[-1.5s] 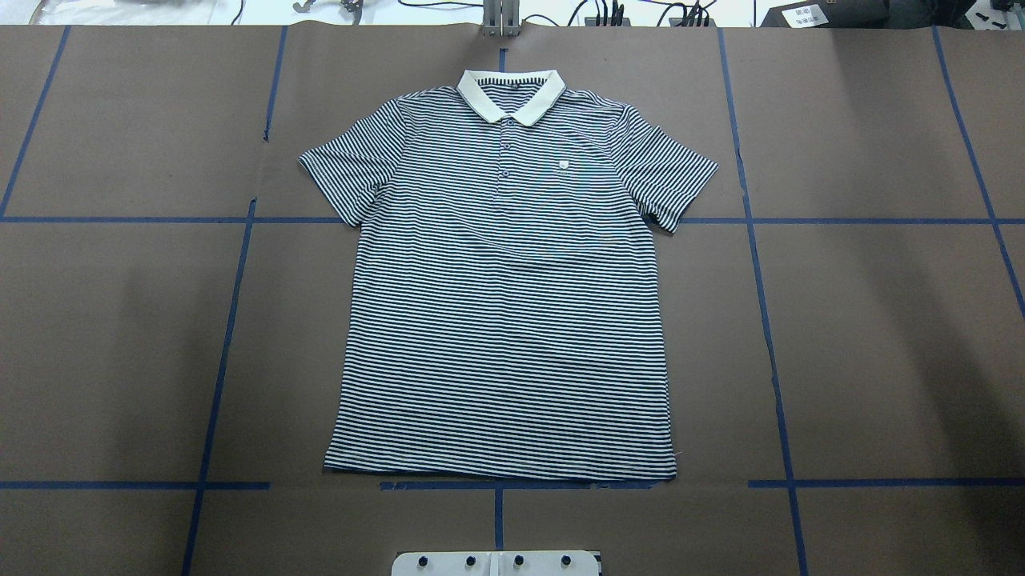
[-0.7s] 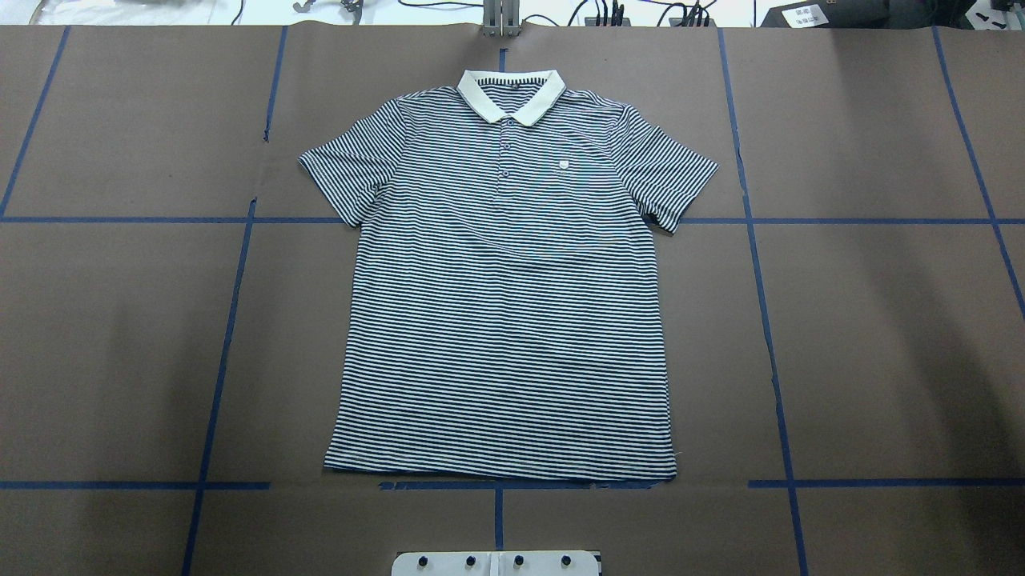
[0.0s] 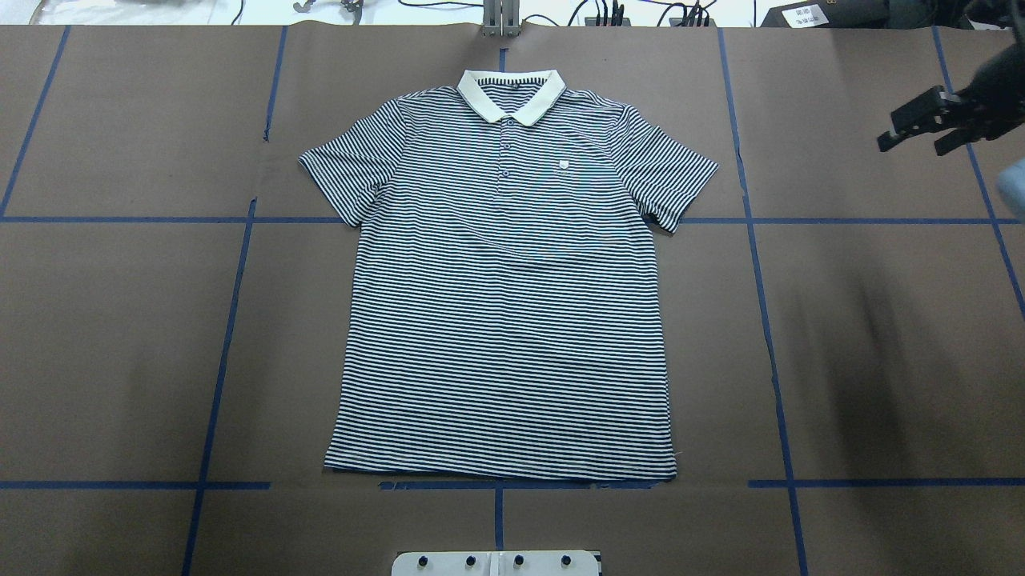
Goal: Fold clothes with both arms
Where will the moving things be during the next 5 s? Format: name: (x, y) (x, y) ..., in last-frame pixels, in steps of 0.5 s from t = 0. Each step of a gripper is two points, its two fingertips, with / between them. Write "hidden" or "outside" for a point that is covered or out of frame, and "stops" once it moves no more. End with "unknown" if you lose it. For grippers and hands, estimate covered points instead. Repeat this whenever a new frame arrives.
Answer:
robot's left gripper: outside outside outside outside outside outside outside outside (84, 172)/(138, 174) (272, 171)/(326, 169) (297, 158)/(343, 156)
robot's right gripper: (876, 148)/(929, 152) (748, 129)/(799, 143) (701, 153)/(743, 168) (697, 168)/(724, 177) (702, 168)/(703, 168) (672, 157)/(673, 157) (577, 160)/(577, 160) (565, 140)/(572, 144) (559, 118)/(595, 143) (611, 145)/(657, 179) (625, 155)/(671, 189)

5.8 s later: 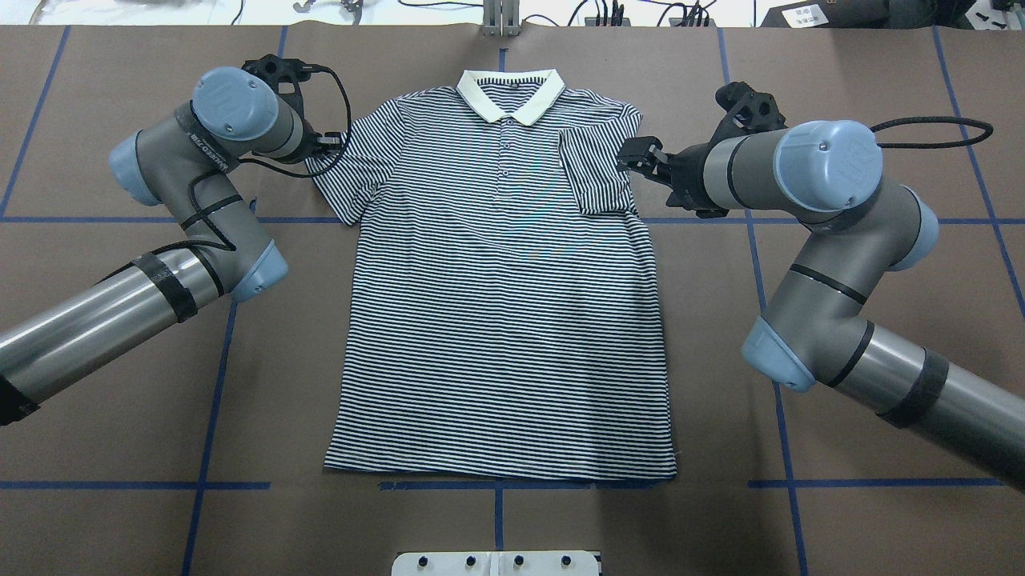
robot's left gripper: (305, 157)/(324, 157) (341, 141)/(342, 141) (415, 160)/(417, 160) (415, 157)/(420, 156) (416, 180)/(452, 167) (397, 245)/(439, 228) (366, 275)/(408, 258) (360, 278)/(402, 262) (359, 280)/(401, 264) (358, 281)/(400, 264) (346, 292)/(389, 272)
robot's right gripper: (621, 166)/(666, 199) (617, 165)/(663, 198) (614, 168)/(660, 201) (611, 175)/(657, 207) (595, 202)/(641, 237) (574, 335)/(627, 372) (618, 429)/(668, 464) (639, 444)/(680, 475) (645, 452)/(683, 480) (664, 469)/(667, 471) (655, 464)/(655, 465)

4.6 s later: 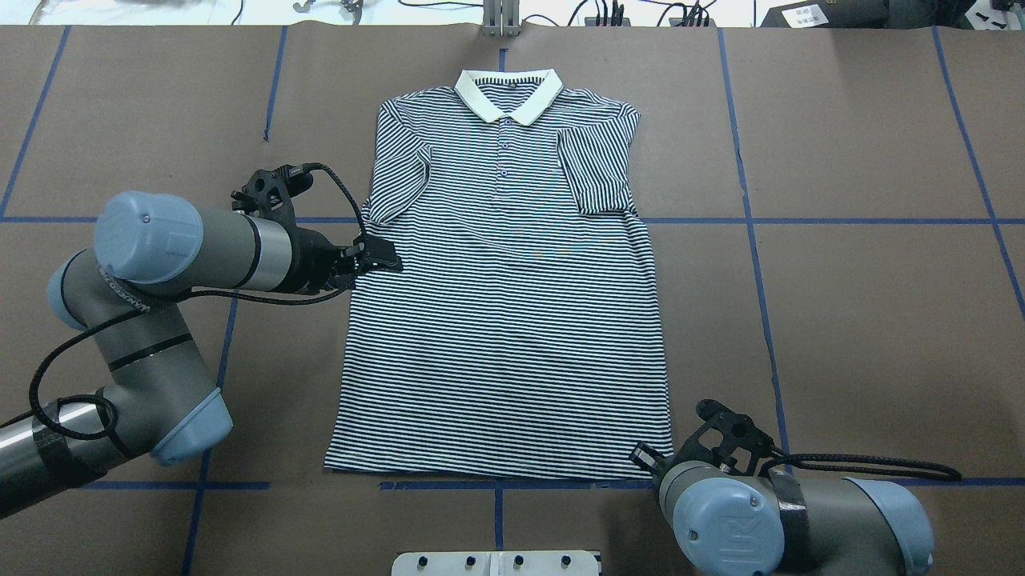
striped polo shirt: (503, 288) (503, 288) (503, 288) (503, 288) (503, 288) (503, 288) (509, 313) (515, 335) (512, 318) (508, 302) (503, 262)
robot's left gripper: (357, 280)/(400, 264) (344, 301)/(387, 281) (333, 403)/(379, 386) (312, 447)/(359, 432) (321, 460)/(358, 447) (332, 462)/(354, 454) (353, 460)/(355, 460) (351, 526)/(352, 525) (342, 560)/(344, 559) (370, 362)/(371, 362) (351, 227)/(352, 227)
robot's right gripper: (664, 470)/(666, 471) (653, 463)/(654, 463) (652, 455)/(653, 455) (654, 453)/(655, 453) (654, 453)/(654, 454) (653, 454)/(654, 454) (660, 452)/(661, 452) (710, 507)/(711, 507) (723, 482)/(724, 482) (638, 326)/(639, 327) (630, 215)/(630, 215)

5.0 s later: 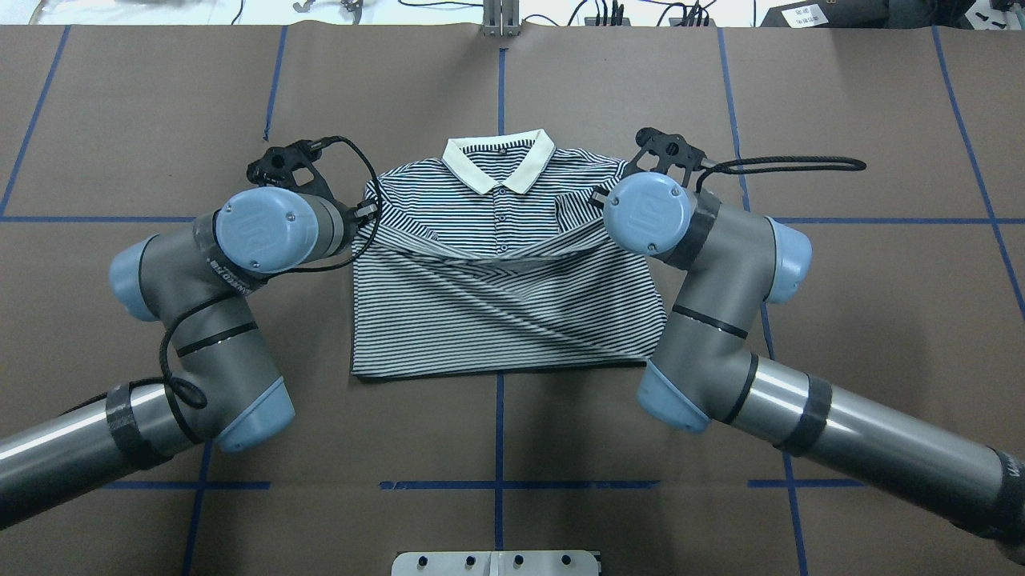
robot's left gripper: (352, 228)/(353, 227) (344, 188)/(345, 187) (354, 181)/(355, 181) (358, 184)/(359, 183) (366, 173)/(374, 169) (355, 174)/(369, 166) (349, 177)/(364, 169) stops
robot's right gripper: (630, 215)/(630, 216) (631, 180)/(632, 180) (632, 160)/(633, 160) (626, 156)/(627, 157) (623, 157)/(635, 162) (641, 183)/(661, 193) (651, 280)/(685, 299) (647, 300)/(680, 318) (647, 302)/(679, 319) (655, 306)/(673, 316) (665, 315)/(666, 316)

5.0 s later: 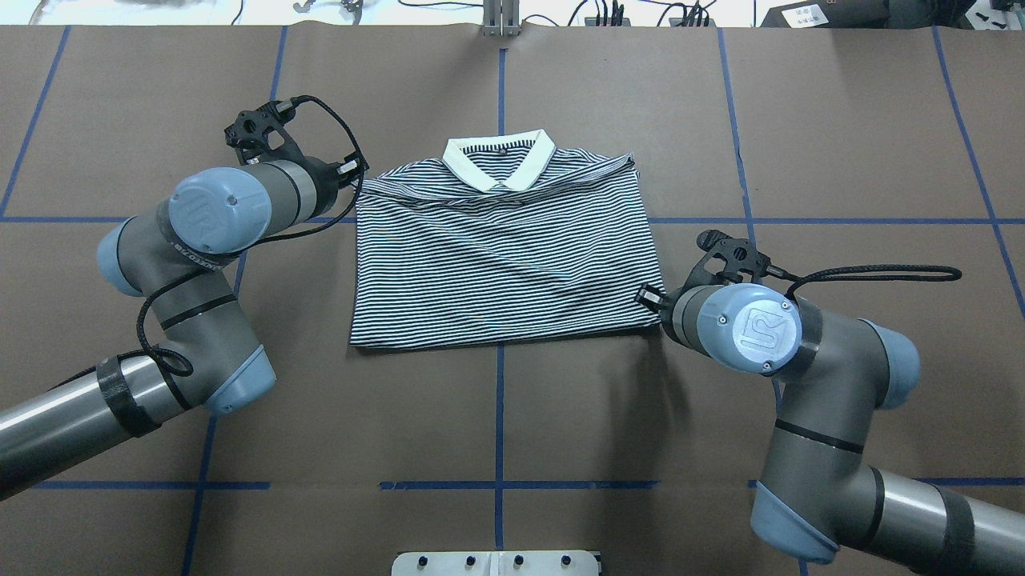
striped polo shirt: (505, 250) (556, 313) (591, 394) (591, 394) (591, 394) (591, 394) (591, 394) (580, 385) (539, 352) (512, 321) (487, 291)
robot's left gripper: (344, 179)/(359, 170) (351, 184)/(365, 175) (364, 233)/(380, 222) (384, 358)/(408, 343) (386, 411)/(411, 396) (396, 411)/(421, 397) (406, 396)/(412, 393) (394, 363)/(394, 363) (378, 260)/(378, 259) (390, 166)/(390, 166) (388, 150)/(388, 149)
robot's right gripper: (664, 315)/(666, 315) (699, 448)/(700, 448) (708, 544)/(726, 553) (680, 405)/(739, 446) (679, 374)/(737, 416) (679, 375)/(737, 415) (681, 377)/(738, 416) (675, 376)/(732, 416) (669, 373)/(725, 413) (665, 372)/(721, 412) (642, 367)/(698, 408)

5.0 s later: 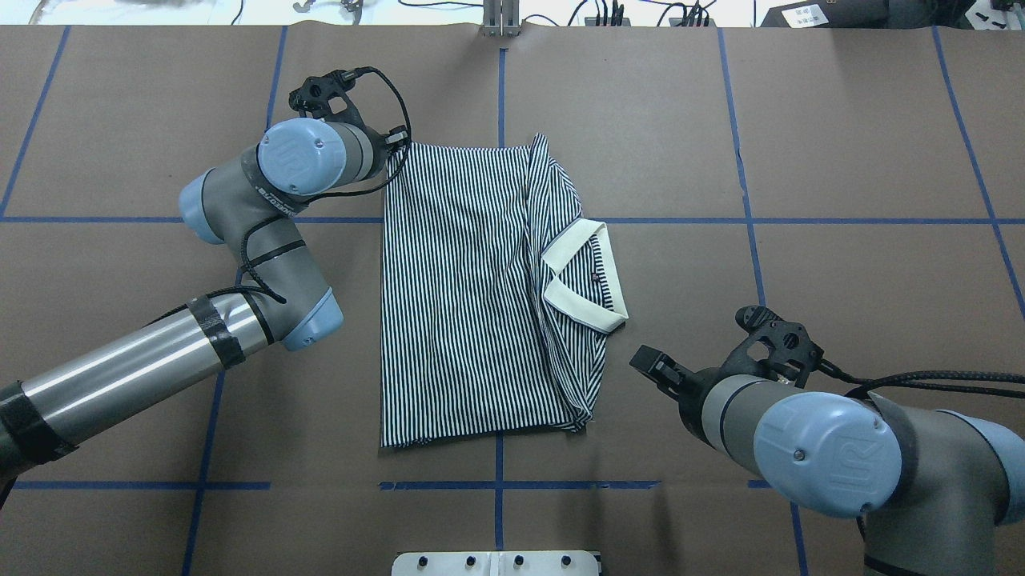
robot's left gripper: (388, 150)/(388, 149) (352, 158)/(369, 150) (338, 173)/(355, 165) (340, 182)/(358, 173) (340, 184)/(358, 175) (339, 185)/(357, 177) (339, 186)/(356, 178) (363, 231)/(380, 220) (378, 390)/(400, 375) (374, 454)/(397, 439) (372, 467)/(396, 451)
robot's right gripper: (642, 367)/(698, 408) (581, 372)/(635, 413) (550, 379)/(598, 420) (555, 382)/(597, 415) (564, 385)/(602, 414) (575, 393)/(594, 408) (580, 400)/(582, 402) (582, 402)/(584, 403) (581, 413)/(583, 414) stops

